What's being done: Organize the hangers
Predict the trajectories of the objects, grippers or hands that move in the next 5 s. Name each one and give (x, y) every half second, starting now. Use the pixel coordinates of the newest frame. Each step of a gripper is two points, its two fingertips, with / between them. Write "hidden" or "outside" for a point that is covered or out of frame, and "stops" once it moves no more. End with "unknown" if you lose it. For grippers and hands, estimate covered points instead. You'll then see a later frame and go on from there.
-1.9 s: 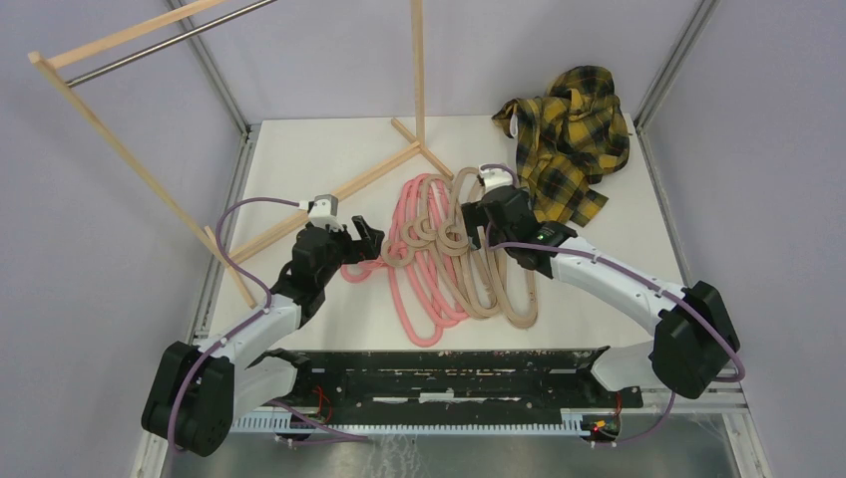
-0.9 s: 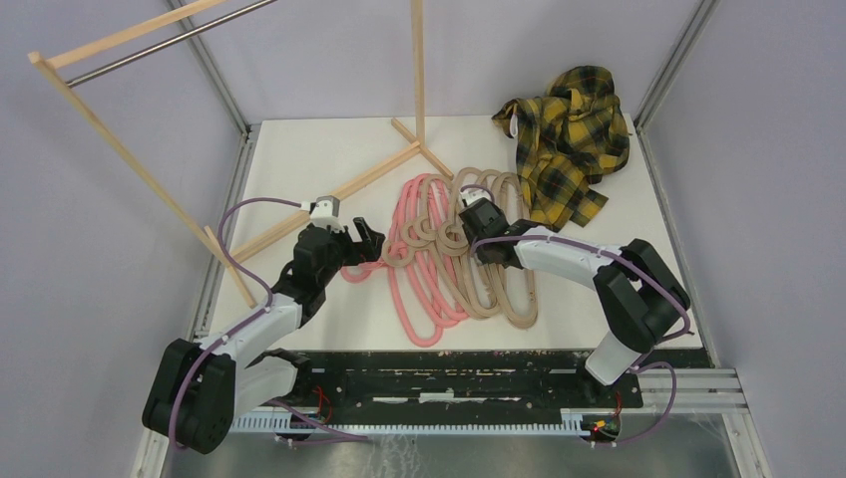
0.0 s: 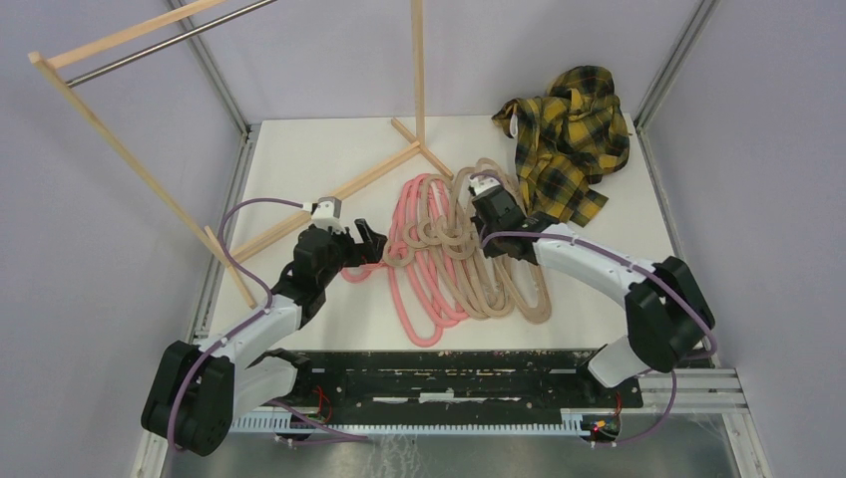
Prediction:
beige hanger: (494, 234) (456, 214) (427, 191) (421, 180) (427, 172) (409, 163) (359, 108) (310, 41) (299, 27) (296, 36) (296, 35)
robot's left gripper: (355, 238)/(385, 237) (381, 240)/(408, 249) (415, 260)/(441, 276) (424, 253)/(456, 265) (418, 245)/(445, 252) (421, 247)/(422, 247) (386, 210)/(387, 210) (345, 150)/(345, 149) (335, 139)/(335, 139) (337, 138)/(337, 138) (341, 131)/(341, 130)
robot's right gripper: (489, 245)/(489, 245) (454, 220)/(454, 220) (418, 197)/(418, 197) (409, 199)/(409, 199) (415, 194)/(415, 194) (417, 206)/(434, 207) (468, 218)/(500, 217) (481, 219)/(516, 216) (487, 218)/(523, 215) stops

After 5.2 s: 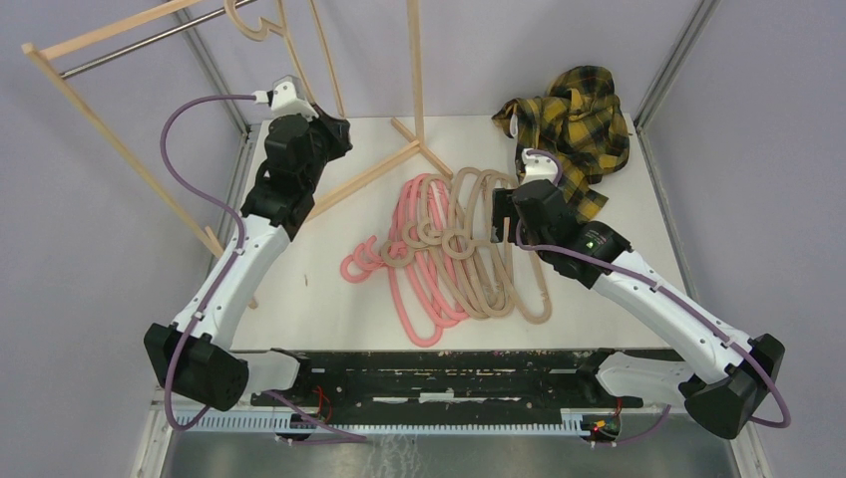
beige hanger: (297, 29) (341, 18) (377, 11) (376, 15) (346, 26) (358, 49) (363, 55) (358, 51) stops
beige hanger: (505, 244) (505, 244) (505, 244) (505, 244) (505, 244) (505, 244) (504, 246) (487, 235) (461, 218) (448, 209) (448, 199)
robot's left gripper: (346, 123)/(346, 122) (369, 119)/(370, 119) (394, 109)/(394, 109) (375, 132)/(404, 128) (349, 142)/(388, 139) (341, 195)/(378, 194) (340, 206)/(377, 206) (363, 228)/(394, 233) (425, 256)/(452, 273) (432, 265)/(460, 278) (452, 275)/(452, 275)
robot's right gripper: (494, 221)/(529, 218) (495, 220)/(530, 218) (499, 217)/(535, 216) (499, 221)/(538, 220) (488, 232)/(526, 228) (482, 249)/(508, 245) (493, 251)/(493, 251) (480, 238)/(480, 238) (448, 216)/(448, 216) (431, 207)/(431, 207) (434, 206)/(435, 207)

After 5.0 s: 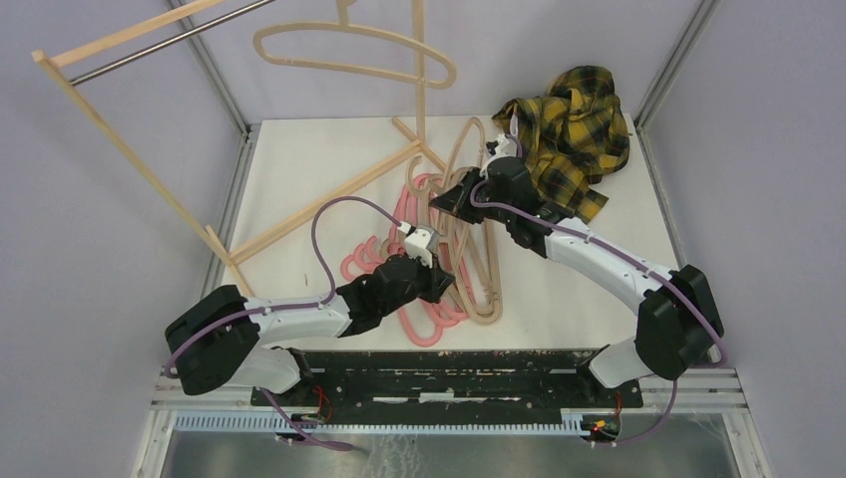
beige hanger: (453, 201) (370, 172) (299, 136) (274, 92) (267, 46) (279, 33) (301, 28) (305, 45) (289, 71) (299, 75) (300, 79)
robot's left gripper: (452, 275)/(453, 275) (398, 255)/(398, 255) (346, 224)/(346, 224) (323, 154)/(323, 154) (321, 134)/(321, 134) (329, 127)/(329, 127) (347, 120)/(349, 119) (340, 136)/(376, 131) (337, 180)/(372, 179) (341, 213)/(374, 212) (339, 223)/(372, 223)
robot's right gripper: (434, 206)/(434, 206) (466, 217)/(500, 223) (484, 227)/(521, 230) (490, 225)/(528, 228) (494, 222)/(532, 225) (495, 222)/(533, 225) (497, 220)/(535, 224) (492, 223)/(530, 226) (470, 240)/(505, 239) (447, 240)/(476, 239) (440, 229)/(456, 229)

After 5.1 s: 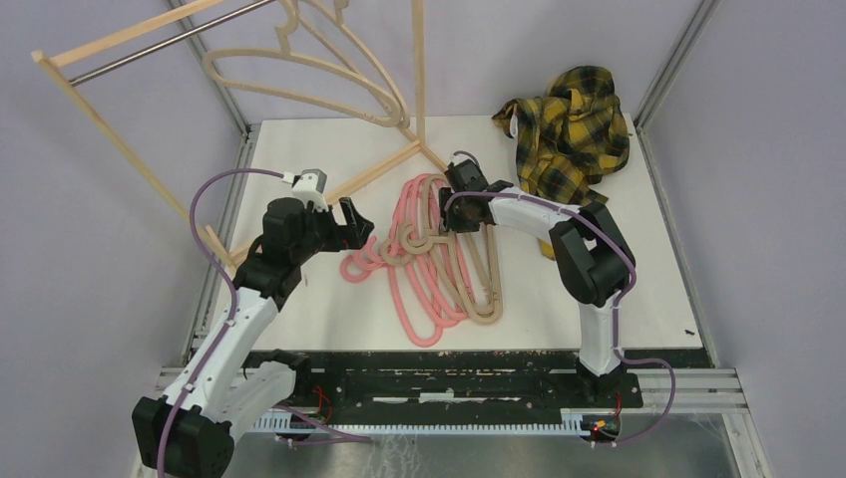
beige hanger: (467, 243) (466, 229) (451, 199) (446, 209) (441, 207) (428, 198) (406, 195) (329, 178) (275, 145) (252, 74) (255, 46)
robot's left gripper: (339, 224)/(372, 224) (352, 227)/(384, 228) (405, 242)/(437, 251) (423, 252)/(453, 262) (422, 255)/(452, 265) (434, 271)/(442, 273) (412, 268)/(413, 268) (368, 257)/(369, 256) (310, 231)/(311, 231) (311, 151)/(312, 151) (301, 128)/(302, 128)
robot's right gripper: (441, 229)/(456, 229) (450, 223)/(452, 224) (436, 175)/(438, 176) (437, 182)/(438, 183) (432, 183)/(433, 184) (419, 184)/(420, 185) (425, 189)/(447, 204) (474, 189)/(504, 202) (492, 194)/(523, 207) (503, 190)/(535, 204) (507, 189)/(538, 204)

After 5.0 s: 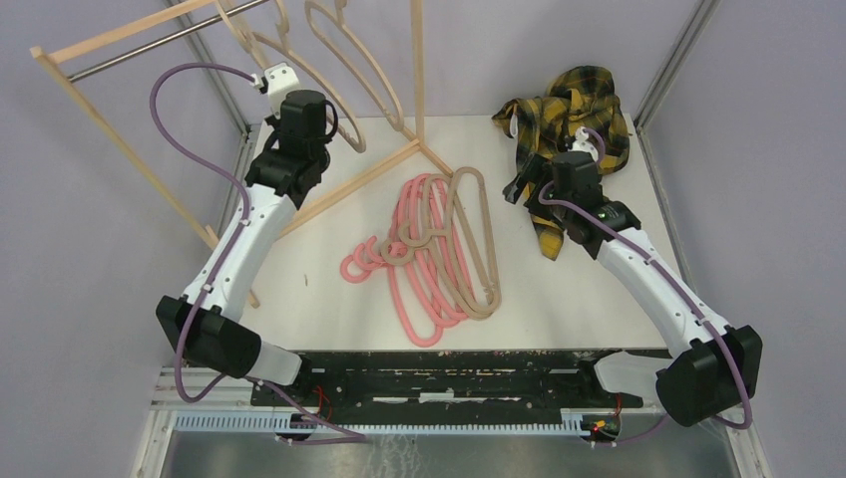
beige hanger: (353, 55) (352, 54) (360, 53) (380, 53) (385, 52) (382, 47) (374, 47) (368, 52) stops
beige hanger: (305, 79) (302, 76) (323, 67) (367, 55) (374, 53) (370, 49) (366, 48) (354, 54) (348, 55) (354, 55) (364, 55)
beige hanger: (255, 46) (267, 43) (306, 34) (354, 40) (361, 44) (345, 50) (336, 55) (336, 60) (327, 62) (328, 62) (340, 61)
beige hanger: (465, 243) (465, 243) (465, 243) (465, 243) (465, 243) (465, 243) (465, 243) (465, 243) (465, 243) (465, 242) (457, 226)
robot's left gripper: (302, 128)/(302, 128) (300, 124)/(301, 124) (329, 115)/(330, 115) (377, 104)/(378, 104) (374, 110)/(388, 109) (340, 116)/(383, 114) (337, 142)/(379, 142) (343, 200)/(380, 202) (364, 231)/(399, 232) (366, 239)/(401, 240) (384, 249)/(416, 255)
robot's right gripper: (507, 190)/(538, 204) (508, 187)/(539, 201) (511, 186)/(542, 201) (517, 186)/(547, 202) (517, 185)/(547, 202) (512, 189)/(543, 204) (491, 205)/(519, 217) (452, 220)/(479, 225) (438, 218)/(457, 221) (448, 219)/(448, 219) (445, 184)/(445, 184)

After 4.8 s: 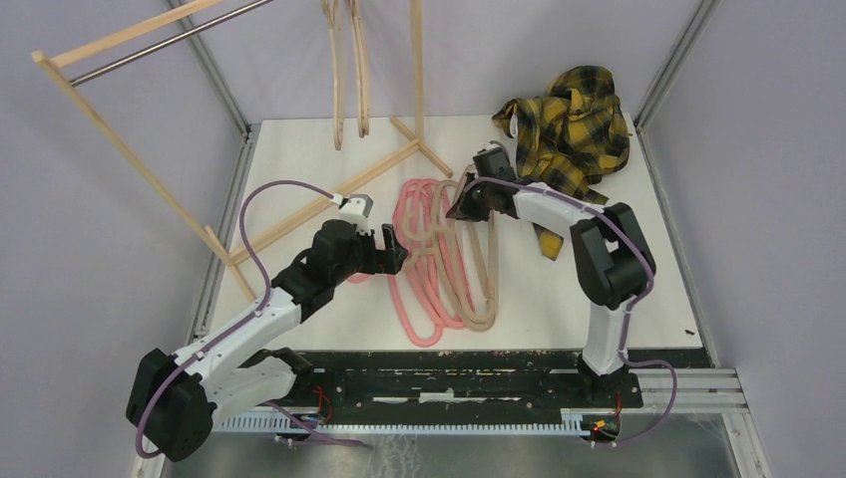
beige hanger: (465, 240) (447, 210) (448, 211) (449, 214) (427, 209) (423, 204) (359, 180) (298, 141) (275, 134) (265, 80) (261, 58)
robot's left gripper: (374, 247)/(407, 251) (400, 249)/(430, 256) (404, 255)/(434, 264) (409, 254)/(438, 263) (419, 268)/(442, 275) (422, 273)/(423, 273) (372, 254)/(373, 254) (329, 224)/(330, 224) (320, 213)/(321, 213) (318, 166)/(319, 166) (304, 144)/(304, 144)
robot's right gripper: (452, 215)/(452, 215) (431, 176)/(431, 177) (441, 184)/(441, 185) (436, 186)/(437, 187) (412, 180)/(413, 180) (413, 175)/(424, 190) (466, 186)/(494, 198) (484, 204)/(515, 212) (494, 205)/(526, 214) stops

